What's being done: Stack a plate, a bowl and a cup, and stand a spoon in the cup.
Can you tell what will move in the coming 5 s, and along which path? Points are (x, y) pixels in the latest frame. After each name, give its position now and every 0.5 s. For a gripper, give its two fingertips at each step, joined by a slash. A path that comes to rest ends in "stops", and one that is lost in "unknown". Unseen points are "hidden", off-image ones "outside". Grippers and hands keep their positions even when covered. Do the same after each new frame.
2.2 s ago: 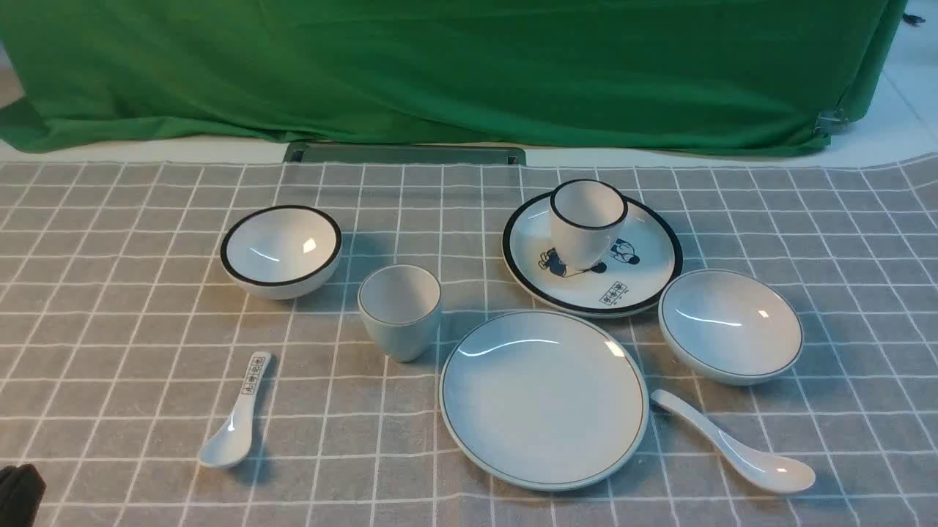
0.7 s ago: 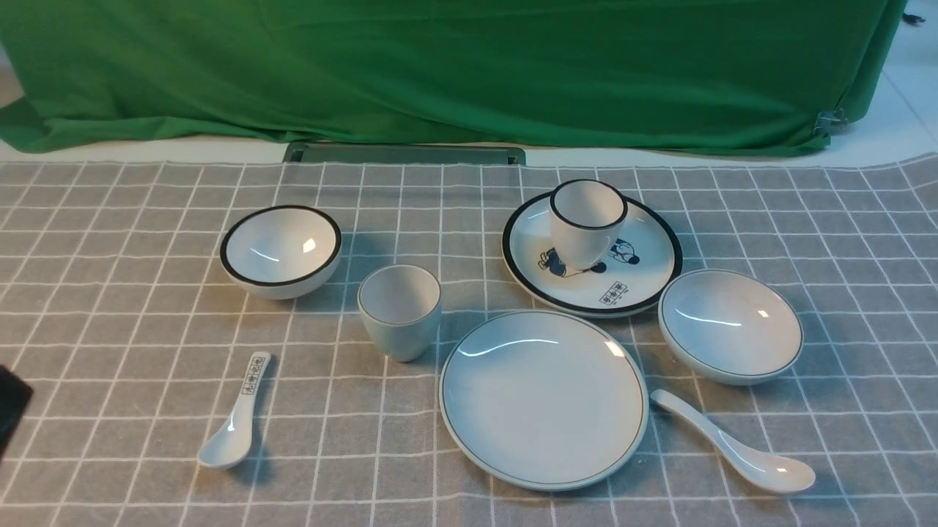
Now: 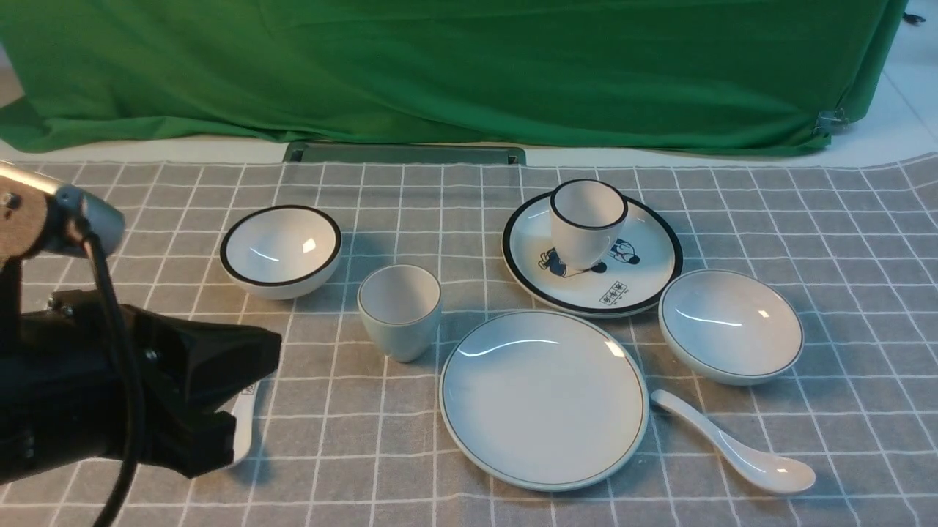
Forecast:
white bowl with thin rim line: (730, 326) (730, 326) (730, 326) (730, 326) (732, 328) (720, 327) (648, 315) (583, 358) (566, 373) (552, 381) (546, 384)
robot's left gripper: (264, 358)/(266, 360) (266, 352)/(268, 354) (243, 356)/(245, 358) (171, 424)/(173, 427) (178, 469)/(179, 472) (179, 486)/(181, 489) (178, 490)/(180, 493) (177, 487)/(179, 490) (177, 486)/(178, 489) (177, 486)/(178, 489) (211, 468)/(213, 471)
robot's right gripper: outside outside (827, 326)/(850, 312) (721, 355)/(745, 337) (661, 356)/(692, 334) (679, 361)/(689, 353) (586, 339)/(592, 332) (526, 400)/(531, 393) (506, 405)/(511, 398) (490, 427)/(514, 401) (516, 356)/(548, 323)

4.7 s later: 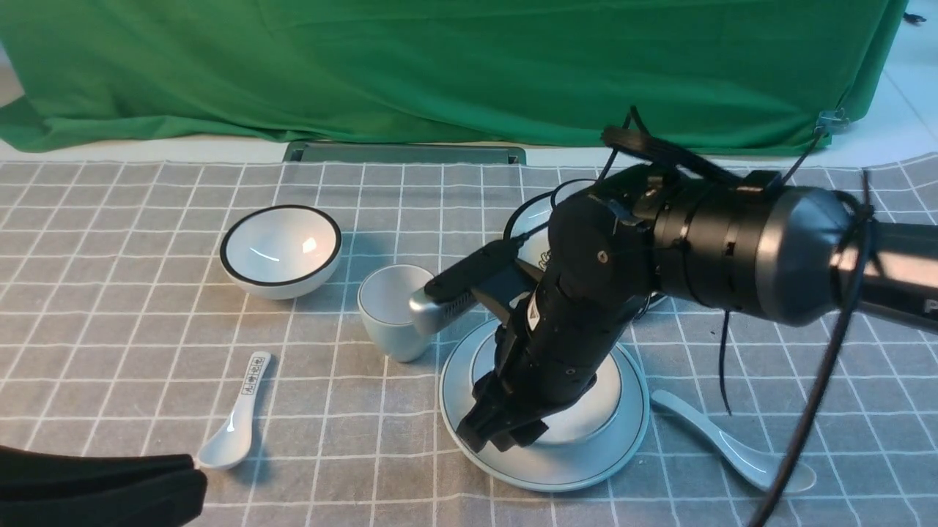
white cup with thin rim line: (400, 312) (400, 312) (400, 312) (400, 312) (399, 312) (422, 304) (528, 275) (542, 350) (548, 366) stops
robot's left gripper: (177, 484)/(178, 487) (262, 452)/(263, 455) (405, 384)/(406, 386) (410, 340)/(425, 368) (407, 302)/(420, 345) (414, 357)/(415, 365) (560, 343)/(561, 346) (557, 400)/(557, 404) (555, 386)/(559, 420) (593, 217)/(611, 246) (342, 363)/(342, 365)
robot's right gripper: (491, 427)/(519, 396) (604, 317)/(624, 293) (893, 430)/(895, 427) outside outside outside outside outside (932, 492)/outside (798, 430)/(834, 390) (707, 413)/(729, 386)

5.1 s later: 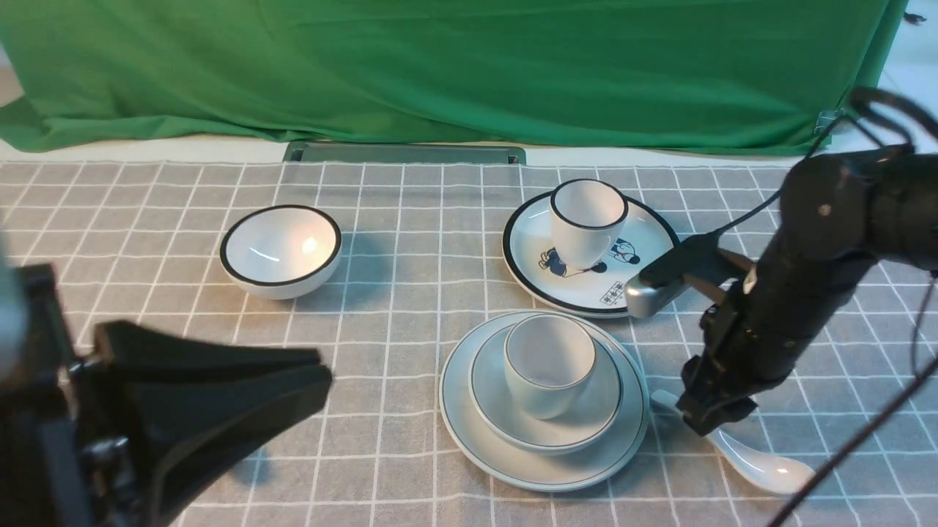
plain white ceramic spoon: (736, 445) (701, 388) (666, 331) (599, 305) (540, 294) (540, 314) (541, 322) stops
robot's left gripper: (315, 378)/(315, 380) (299, 378)/(300, 380) (296, 375)/(297, 377) (293, 386)/(294, 388) (292, 398)/(293, 400) (291, 397)/(292, 399) (244, 444)/(246, 446) (251, 508)/(252, 509) outside stops
robot's right gripper: (695, 414)/(716, 388) (684, 421)/(698, 403) (664, 298)/(680, 287) (546, 238)/(565, 226) (520, 257)/(537, 247) (503, 293)/(543, 270) (575, 339)/(594, 321) (731, 457)/(738, 446) (851, 415)/(853, 413) outside outside

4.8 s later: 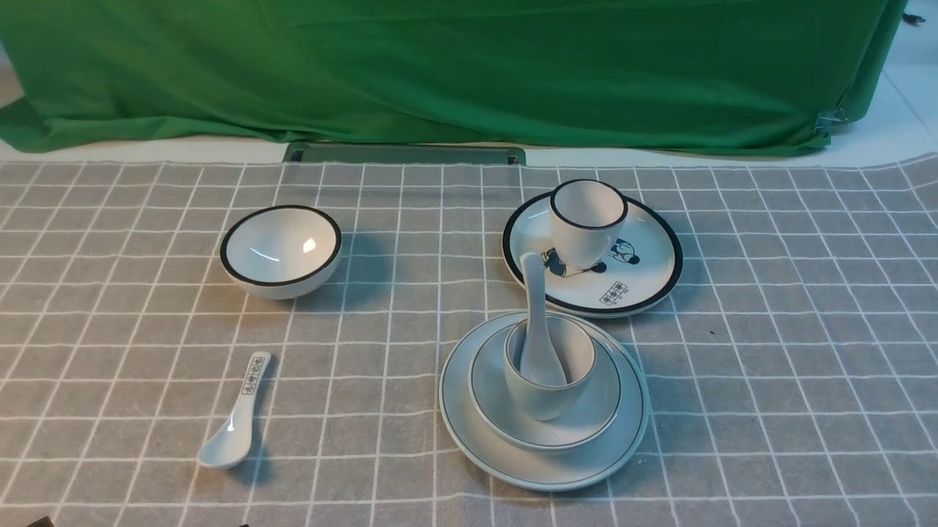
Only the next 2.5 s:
robot's left gripper: outside outside (113, 416)/(115, 416) (24, 482)/(26, 482) stops

